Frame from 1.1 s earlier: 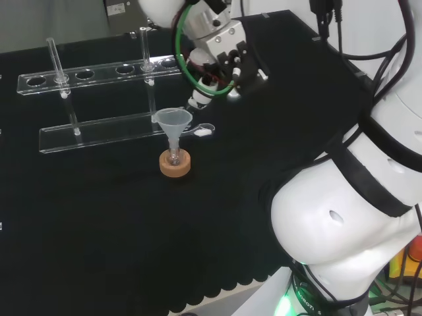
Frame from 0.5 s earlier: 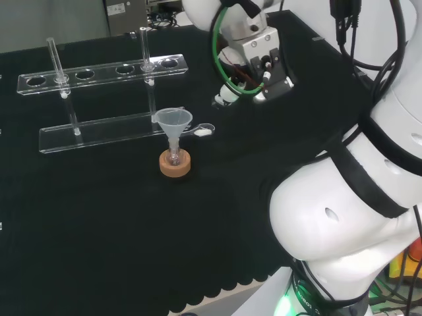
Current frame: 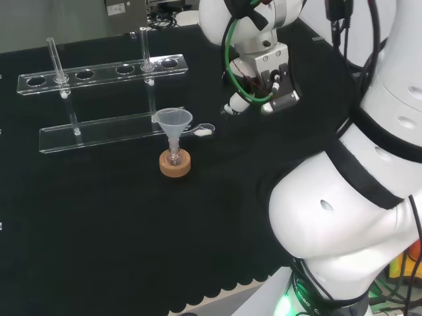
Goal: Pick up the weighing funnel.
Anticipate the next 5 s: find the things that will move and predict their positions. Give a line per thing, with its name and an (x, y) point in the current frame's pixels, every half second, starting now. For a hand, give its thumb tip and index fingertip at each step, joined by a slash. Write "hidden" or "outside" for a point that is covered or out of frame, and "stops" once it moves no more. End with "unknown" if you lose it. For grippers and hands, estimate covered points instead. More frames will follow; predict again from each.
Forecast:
white robot hand: (224, 114)/(228, 84) (223, 124)/(224, 96) (220, 131)/(221, 104) (216, 133)/(217, 107) (213, 134)/(214, 109) (209, 136)/(211, 112) (207, 137)/(208, 114) (205, 139)/(206, 116) (205, 140)/(206, 118) stops

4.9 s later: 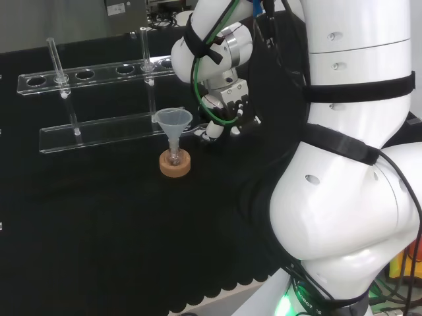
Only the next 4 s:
glass weighing funnel with white powder: (200, 130) (200, 130) (200, 130) (200, 130) (199, 130) (199, 130) (201, 125) (208, 114) (214, 107)
white robot hand: (205, 142)/(204, 120) (206, 142)/(205, 121) (206, 141)/(205, 122) (205, 141)/(204, 123) (203, 140)/(202, 123) (204, 140)/(203, 123) (207, 134)/(206, 118) (214, 123)/(214, 107) (222, 117)/(221, 101)

